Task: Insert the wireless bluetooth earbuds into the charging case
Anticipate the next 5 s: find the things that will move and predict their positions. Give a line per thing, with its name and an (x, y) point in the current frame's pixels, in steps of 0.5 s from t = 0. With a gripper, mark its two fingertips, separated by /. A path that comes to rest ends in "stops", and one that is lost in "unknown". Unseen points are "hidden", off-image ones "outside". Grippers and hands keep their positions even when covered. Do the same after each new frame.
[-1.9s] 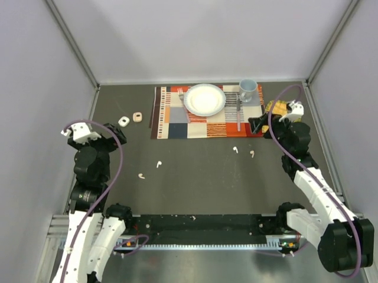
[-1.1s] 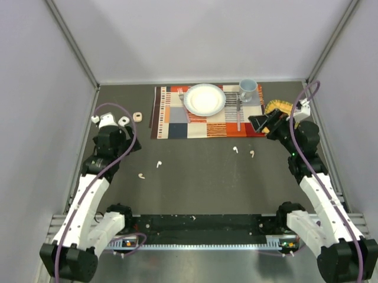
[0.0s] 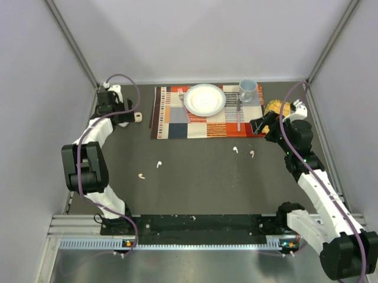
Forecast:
white charging case: (124, 121) (124, 121) (124, 121) (124, 121) (124, 121) (124, 121) (125, 126) (128, 135) hidden (203, 168) (208, 175)
robot's left gripper: (114, 118)/(132, 116) (117, 116)/(133, 115) (115, 111)/(131, 113) (114, 119)/(129, 122) (117, 120)/(129, 122) (118, 122)/(126, 124) (120, 125)/(128, 126) (128, 143)/(137, 143) (160, 141)/(169, 144) (196, 167)/(202, 175) (204, 175)/(208, 183)
robot's right gripper: (251, 121)/(269, 126) (248, 122)/(264, 128) (246, 123)/(263, 128) (246, 123)/(263, 129) (246, 124)/(262, 130) (245, 124)/(261, 131) (244, 124)/(261, 131) (245, 122)/(262, 128) (246, 122)/(262, 128) (247, 125)/(263, 131) (250, 124)/(267, 131)

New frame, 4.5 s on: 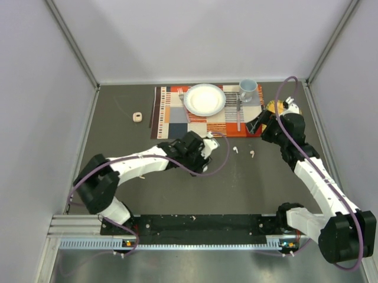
white charging case: (203, 168) (208, 175) (211, 179) hidden hidden (201, 172) (201, 172) (201, 172) (201, 172) (199, 172) (198, 173)
robot's left gripper: (195, 164)/(201, 172) (204, 175)/(208, 183) (203, 173)/(207, 182) (197, 167)/(202, 175) (196, 164)/(203, 179) (190, 154)/(201, 170) (179, 129)/(200, 137) (162, 138)/(184, 142) (140, 145)/(161, 143) (144, 144)/(166, 145) (146, 143)/(168, 144)
robot's right gripper: (247, 124)/(263, 131) (250, 124)/(267, 131) (250, 125)/(268, 131) (251, 128)/(269, 132) (250, 128)/(268, 133) (245, 131)/(263, 134) (219, 153)/(233, 146) (210, 170)/(225, 167) (204, 171)/(218, 170) (197, 172)/(207, 171) (198, 174)/(204, 174)

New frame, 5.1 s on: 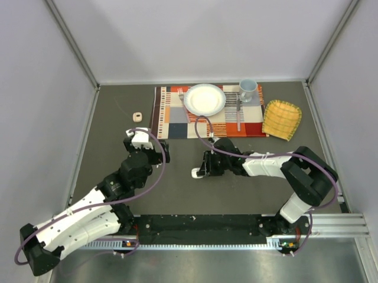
white charging case: (197, 173) (195, 173) (193, 173) (192, 174) (190, 174) (190, 174) (190, 174) (190, 174) (190, 174) (192, 169) (201, 161)
robot's left gripper: (145, 142)/(167, 143) (144, 142)/(165, 142) (143, 142)/(165, 142) (145, 142)/(166, 143) (144, 142)/(165, 142) (140, 141)/(161, 140) (138, 142)/(160, 141) (137, 145)/(159, 144) (137, 145)/(158, 144) (144, 146)/(165, 147) (169, 147)/(185, 154)
robot's right gripper: (198, 175)/(203, 175) (196, 173)/(202, 173) (192, 170)/(199, 171) (194, 172)/(200, 172) (189, 180)/(196, 179) (194, 176)/(204, 164) (193, 182)/(197, 166) (191, 184)/(194, 169) (189, 180)/(191, 170) (192, 174)/(195, 166) (200, 159)/(203, 149)

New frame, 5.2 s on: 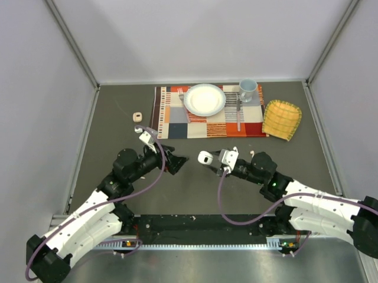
white charging case: (205, 157) (205, 156) (204, 148) (205, 150) (205, 152) (206, 154) (207, 153) (207, 152) (207, 152) (199, 150) (193, 153)
robot's left gripper: (174, 148)/(188, 156) (182, 154)/(192, 163) (182, 116)/(196, 128) (183, 137)/(194, 147) (196, 142)/(201, 151) (202, 148)/(206, 154) (205, 153)/(207, 157) (207, 154)/(209, 157) (208, 153)/(209, 156) (201, 150)/(203, 154) (194, 152)/(196, 157)
robot's right gripper: (204, 162)/(207, 153) (204, 165)/(208, 155) (203, 142)/(208, 132) (204, 156)/(208, 146) (203, 156)/(207, 146) (204, 159)/(207, 149) (204, 158)/(208, 148) (204, 157)/(208, 148) (204, 157)/(209, 147) (204, 159)/(218, 137) (212, 128)/(233, 115)

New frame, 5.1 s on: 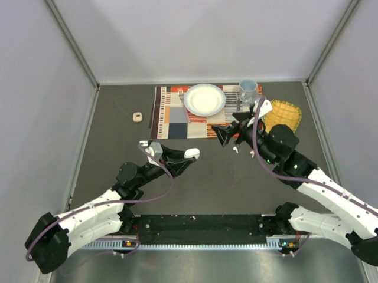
white charging case: (192, 154) (185, 154) (188, 157) (191, 159) (192, 160) (194, 160) (194, 162) (193, 163) (190, 161) (182, 157) (178, 157)
robot's left gripper: (193, 153)/(195, 158) (186, 152)/(189, 157) (189, 155)/(192, 160) (193, 158)/(196, 163) (194, 157)/(197, 162) (196, 159)/(198, 164) (197, 160)/(199, 165) (196, 162)/(198, 167) (193, 162)/(195, 167) (184, 156)/(187, 162) (181, 156)/(184, 162)
robot's right gripper: (213, 125)/(232, 114) (200, 140)/(215, 134) (204, 141)/(217, 135) (202, 146)/(213, 140) (198, 162)/(207, 154) (196, 160)/(207, 152) (195, 160)/(206, 153) (192, 155)/(202, 147) (190, 150)/(203, 143) (214, 127)/(231, 125) (228, 146)/(240, 144)

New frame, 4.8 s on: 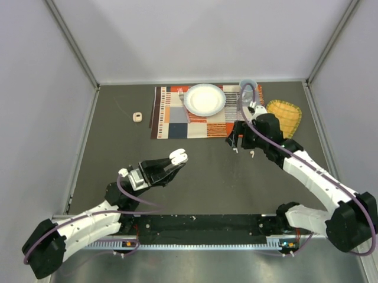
robot's right gripper: (227, 140)/(242, 139) (230, 153)/(240, 151) (231, 145)/(244, 141) (231, 144)/(243, 140) (231, 148)/(238, 146) (232, 150)/(238, 147) (232, 149)/(237, 146) (233, 148)/(236, 147) (234, 148)/(235, 147) (231, 148)/(233, 147) (229, 136)/(231, 135)

